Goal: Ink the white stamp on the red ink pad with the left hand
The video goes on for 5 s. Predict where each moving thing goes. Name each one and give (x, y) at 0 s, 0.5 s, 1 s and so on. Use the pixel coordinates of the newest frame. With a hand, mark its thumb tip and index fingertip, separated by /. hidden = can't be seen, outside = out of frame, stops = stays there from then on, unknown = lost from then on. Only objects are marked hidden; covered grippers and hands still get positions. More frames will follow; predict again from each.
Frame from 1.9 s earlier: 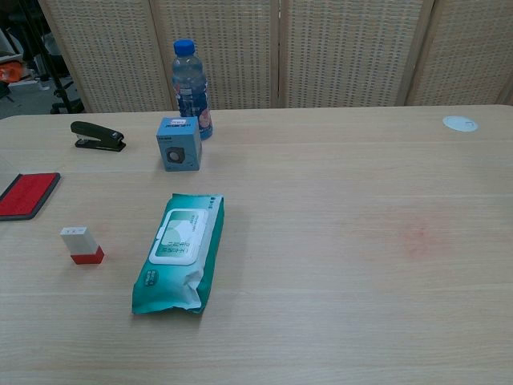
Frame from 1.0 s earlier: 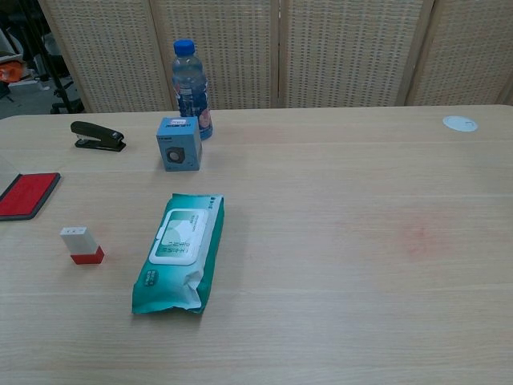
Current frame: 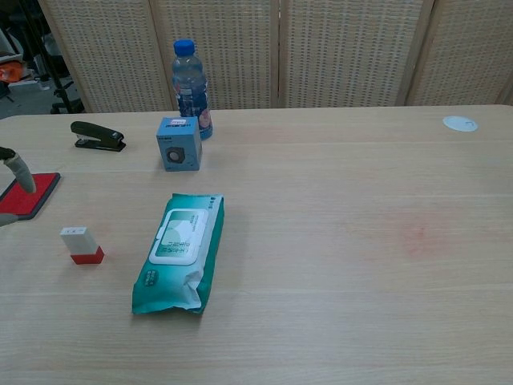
white stamp with red base: (83, 245) (83, 245) (83, 245) (83, 245) (83, 245) (79, 233) (55, 177) (21, 161) (12, 169) (10, 181) (7, 188)
left robot hand: (17, 217)/(32, 191) (43, 229)/(58, 205) (64, 237)/(76, 217) (71, 239)/(78, 223) (69, 238)/(75, 226) (66, 225)/(71, 215) (41, 168)/(45, 159) (7, 153)/(10, 145) (0, 161)/(4, 153) (0, 173)/(1, 166) (0, 180)/(0, 172)

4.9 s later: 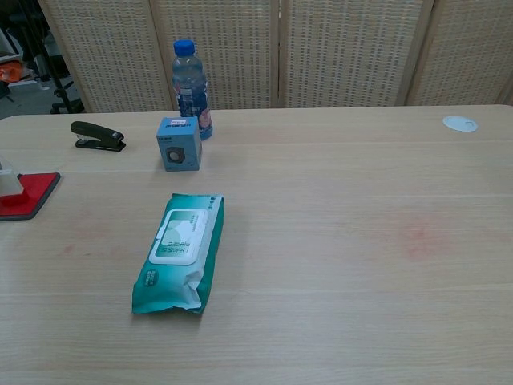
white stamp with red base: (7, 188) (7, 189) (8, 189) (10, 189) (4, 176) (20, 160) (46, 189) (63, 208) (65, 213) stops
left robot hand: (0, 180)/(0, 172) (0, 182)/(0, 174) (0, 182)/(0, 174) (0, 182)/(1, 174) (0, 168)/(0, 160) (5, 152)/(8, 142) (32, 181)/(37, 172) (50, 201)/(55, 192) (53, 205)/(58, 196) (53, 205)/(60, 194) (50, 203)/(61, 189)

